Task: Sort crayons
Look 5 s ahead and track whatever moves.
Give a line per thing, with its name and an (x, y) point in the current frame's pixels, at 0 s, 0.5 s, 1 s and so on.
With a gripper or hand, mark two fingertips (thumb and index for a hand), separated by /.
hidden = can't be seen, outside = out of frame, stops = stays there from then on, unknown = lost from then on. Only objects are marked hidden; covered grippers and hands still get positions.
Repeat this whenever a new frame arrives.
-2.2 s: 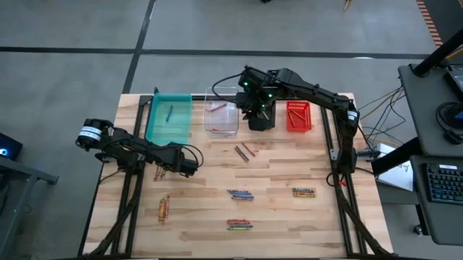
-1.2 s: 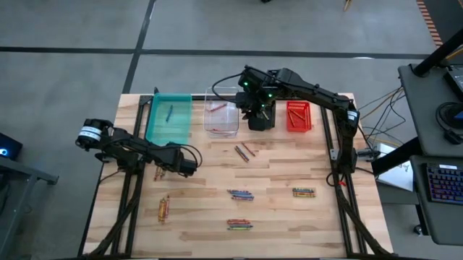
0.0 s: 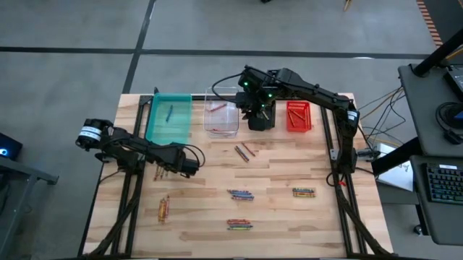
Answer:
yellow crayon: (163, 171) (163, 171) (163, 171) (162, 170) (162, 170) (162, 170) hidden hidden hidden (219, 138) (221, 137)
robot's left gripper: (168, 162)/(171, 164) (167, 163)/(170, 164) (170, 163)/(173, 165) (169, 163)/(172, 164) (169, 163)/(172, 164) (169, 163)/(172, 164) (172, 164)/(173, 164) (198, 149)/(198, 149) (224, 135)/(224, 135) (223, 134)/(223, 135) (219, 136)/(219, 136)
robot's right gripper: (243, 119)/(243, 115) (243, 119)/(243, 114) (243, 119)/(242, 114) (242, 119)/(242, 114) (242, 118)/(242, 114) (242, 119)/(242, 114) (244, 120)/(243, 115) (246, 131)/(246, 126) (231, 139)/(230, 134) (226, 143)/(225, 139) (223, 143)/(222, 138)

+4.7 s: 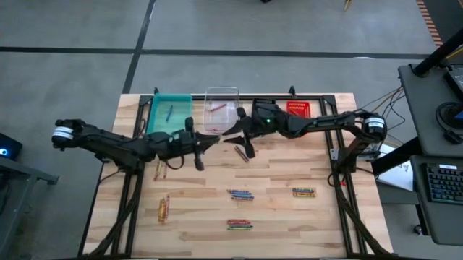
yellow crayon: (219, 138) (222, 137) (224, 135) (235, 130) (257, 119) hidden hidden hidden hidden (260, 113) (260, 113)
robot's left gripper: (220, 137)/(220, 137) (220, 134)/(220, 134) (228, 135)/(228, 135) (226, 131)/(227, 134) (222, 125)/(225, 131) (218, 120)/(222, 126) stops
robot's right gripper: (224, 140)/(223, 135) (222, 142)/(221, 137) (220, 138)/(219, 133) (221, 134)/(221, 133) (245, 108)/(245, 108) (264, 109)/(265, 108) (261, 110)/(262, 110) (258, 110)/(258, 110) (260, 113)/(260, 112) (260, 114)/(263, 111) (258, 108)/(261, 105)

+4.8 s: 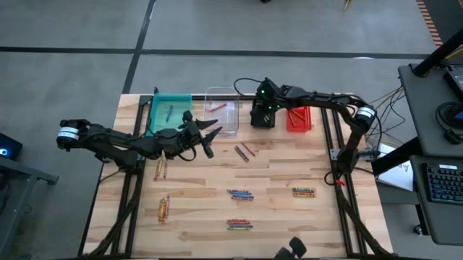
yellow duster: hidden hidden hidden hidden (9, 56) (38, 41) (93, 26) (141, 20) (188, 40) (201, 60) hidden
hand on the left: outside outside outside outside outside outside (42, 12)/(53, 17) (85, 5)/(94, 9) (139, 12)/(146, 18) (153, 14)/(156, 21) (183, 63)/(182, 70)
hand on the right: outside outside outside outside outside (32, 5)/(28, 10) outside outside (185, 2)/(190, 6) outside (222, 5)/(226, 9)
robot's right gripper: (258, 110)/(262, 107) (260, 113)/(263, 109) (274, 146)/(275, 143) (289, 170)/(289, 167) (305, 184)/(305, 181) (304, 187)/(305, 183) (302, 186)/(302, 183) (305, 190)/(306, 186) (307, 189)/(307, 185) (304, 186)/(305, 182) (303, 189)/(303, 185)

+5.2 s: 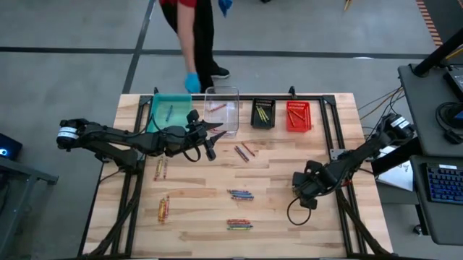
yellow crayon: (302, 189) hidden hidden hidden hidden hidden hidden hidden hidden hidden (260, 116)
yellow duster: hidden hidden hidden hidden (182, 105) (172, 70) (166, 98) (158, 74) (125, 74) (123, 94) (125, 110)
hand on the left: (198, 87)/(195, 94) outside (190, 98)/(185, 103) (190, 88)/(186, 95) (180, 73)/(177, 82) (150, 16)/(150, 26) (169, 63)/(165, 74) (148, 24)/(145, 34) (112, 27)/(112, 36) (109, 58)/(110, 67) (112, 78)/(113, 87)
hand on the right: (222, 5)/(226, 9) (216, 12)/(219, 17) (215, 15)/(218, 19) (214, 14)/(218, 18) (220, 11)/(225, 15) (226, 11)/(231, 16) (221, 4)/(225, 8) (223, 6)/(227, 11) (216, 8)/(220, 12) (206, 8)/(210, 12) (204, 8)/(208, 12)
robot's right gripper: (303, 190)/(304, 185) (304, 189)/(305, 185) (303, 187)/(303, 184) (302, 184)/(303, 183) (298, 178)/(298, 178) (277, 150)/(277, 150) (267, 110)/(267, 110) (261, 111)/(261, 111) (261, 112)/(261, 112) (259, 113)/(262, 110) (259, 106)/(263, 103)

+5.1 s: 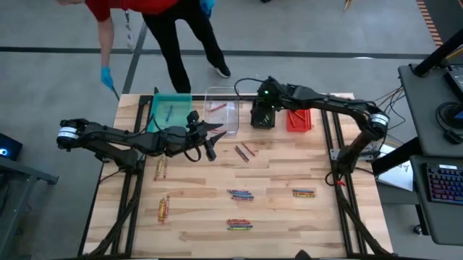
yellow duster: (125, 113) (126, 116) (120, 90) (172, 77) (225, 64) (275, 55) (338, 49) (391, 66) (406, 131) (401, 170) hidden
hand on the left: (112, 82)/(114, 91) (113, 85)/(117, 97) (97, 58)/(101, 67) (137, 42)/(141, 50) (184, 29)/(188, 37) (235, 19)/(240, 27) (312, 17)/(314, 24) (383, 40)/(381, 48) outside outside outside
robot's left gripper: (223, 125)/(226, 131) (226, 133)/(228, 139) (225, 152)/(226, 159) (227, 171)/(227, 178) (230, 183)/(229, 192) stops
robot's right gripper: (259, 106)/(262, 103) (254, 132)/(256, 127) (253, 164)/(253, 158) (253, 184)/(253, 178) (257, 194)/(256, 189) stops

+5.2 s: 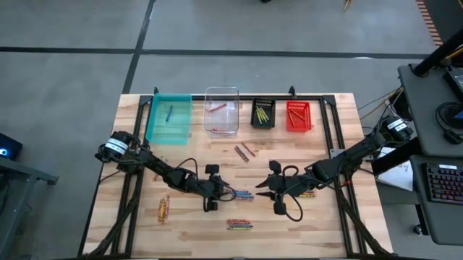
purple crayon: (237, 191) (237, 191) (237, 191) (238, 190) (238, 190) (238, 190) (238, 189) (238, 189) (239, 189) (240, 182) (242, 176)
robot's left gripper: (229, 186)/(229, 192) (229, 186)/(229, 192) (229, 186)/(229, 192) (231, 187)/(231, 193) (231, 187)/(231, 193) (230, 189)/(230, 192) (230, 188)/(230, 191) (229, 186)/(229, 190) (229, 187)/(229, 187) (230, 182)/(230, 182) (233, 172)/(233, 172)
robot's right gripper: (256, 194)/(256, 189) (256, 194)/(256, 189) (256, 194)/(256, 189) (256, 194)/(256, 189) (256, 194)/(256, 189) (256, 194)/(256, 189) (256, 194)/(256, 189) (256, 194)/(256, 189) (256, 194)/(256, 189) (254, 194)/(254, 189) (244, 182)/(244, 176)

